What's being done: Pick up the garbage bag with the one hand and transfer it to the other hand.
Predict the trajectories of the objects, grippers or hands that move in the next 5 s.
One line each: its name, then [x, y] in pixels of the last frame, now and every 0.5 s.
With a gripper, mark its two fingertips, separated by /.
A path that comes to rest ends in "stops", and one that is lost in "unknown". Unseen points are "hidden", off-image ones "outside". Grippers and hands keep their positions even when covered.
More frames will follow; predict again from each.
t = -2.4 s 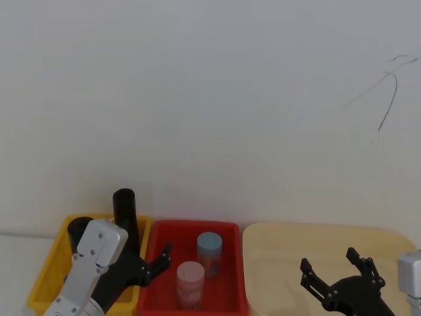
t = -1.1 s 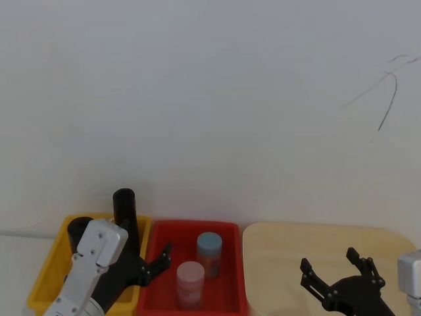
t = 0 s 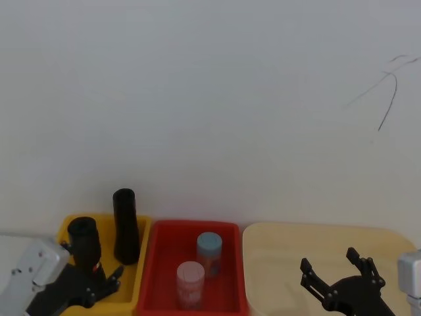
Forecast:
black garbage bag roll: [88, 259] [88, 259] [88, 259] [88, 259] [88, 259] [88, 259] [88, 259] [88, 259] [89, 258] [89, 254] [90, 232]
robot's left gripper: [86, 240]/[122, 268] [65, 236]/[101, 262] [48, 235]/[84, 257] [57, 232]/[92, 255] [63, 232]/[97, 254] [70, 235]/[104, 255] [73, 236]/[107, 256] [77, 233]/[110, 254] [86, 235]/[107, 248] [88, 237]/[104, 247] [86, 212]/[102, 221]

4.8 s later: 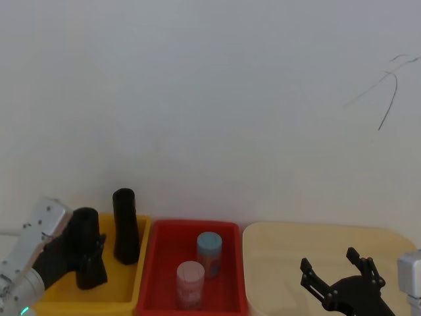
black garbage bag roll: [88, 248] [92, 209] [116, 185] [171, 194] [210, 199] [224, 199] [228, 199] [231, 199] stops
robot's left gripper: [87, 227]/[103, 237] [84, 183]/[102, 192] [109, 162]/[128, 168] [170, 173]/[188, 179] [210, 178]/[228, 185] [225, 178]/[243, 185] [229, 178]/[248, 185] stops
robot's right gripper: [303, 261]/[347, 249] [303, 261]/[347, 249] [303, 261]/[347, 249] [303, 261]/[347, 249] [303, 261]/[347, 249] [298, 260]/[342, 248] [268, 262]/[307, 243] [233, 260]/[267, 235] [220, 258]/[252, 232] [221, 262]/[252, 235] [225, 256]/[257, 229]

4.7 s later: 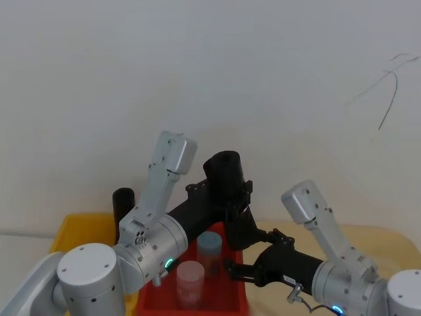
black garbage bag roll: [232, 199] [232, 199] [232, 199] [232, 199] [232, 199] [232, 199] [233, 198] [244, 193] [264, 187] [283, 189] [296, 204]
robot's left gripper: [231, 178]/[249, 185] [231, 178]/[249, 185] [231, 178]/[249, 185] [231, 178]/[249, 185] [231, 178]/[249, 185] [231, 178]/[249, 185] [228, 176]/[253, 187] [220, 174]/[260, 191] [220, 174]/[260, 191] [220, 174]/[260, 191] [204, 173]/[244, 190]
robot's right gripper: [223, 261]/[255, 234] [225, 251]/[256, 225] [222, 242]/[253, 216] [213, 234]/[244, 209] [212, 227]/[236, 208] [214, 223]/[232, 209] [213, 222]/[231, 208] [221, 216]/[240, 203] [245, 208]/[264, 198] [262, 205]/[282, 198] [282, 211]/[302, 205]

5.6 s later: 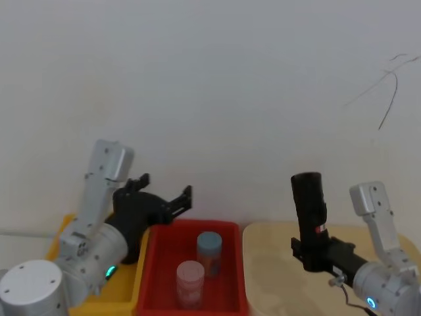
black garbage bag roll: [312, 221] [297, 279] [295, 288] stops
robot's left gripper: [145, 178]/[186, 191] [98, 183]/[140, 193] [81, 185]/[124, 195] [75, 186]/[119, 195] stops
robot's right gripper: [294, 242]/[314, 237] [296, 255]/[326, 249] [295, 260]/[331, 253] [276, 254]/[312, 243] [233, 256]/[266, 237] [201, 267]/[231, 245] [193, 273]/[222, 251] [185, 276]/[213, 254] [180, 279]/[206, 258] [178, 284]/[204, 262] [181, 281]/[199, 266]

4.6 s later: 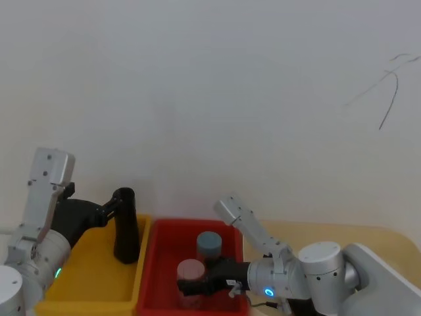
pink-lidded toothpick jar: [191, 284] [193, 282] [197, 276] [213, 256] [242, 226] [285, 224] [322, 241] [337, 272] [341, 271] [340, 272] [338, 273]
robot's right gripper: [178, 284]/[203, 262] [181, 281]/[198, 267] [183, 277]/[200, 263] [197, 254]/[216, 241] [232, 221]/[252, 210] [282, 209]/[304, 200] [309, 236]/[332, 229] [313, 249]/[347, 240] [308, 235]/[342, 224] [297, 216]/[334, 203] [291, 208]/[330, 196]

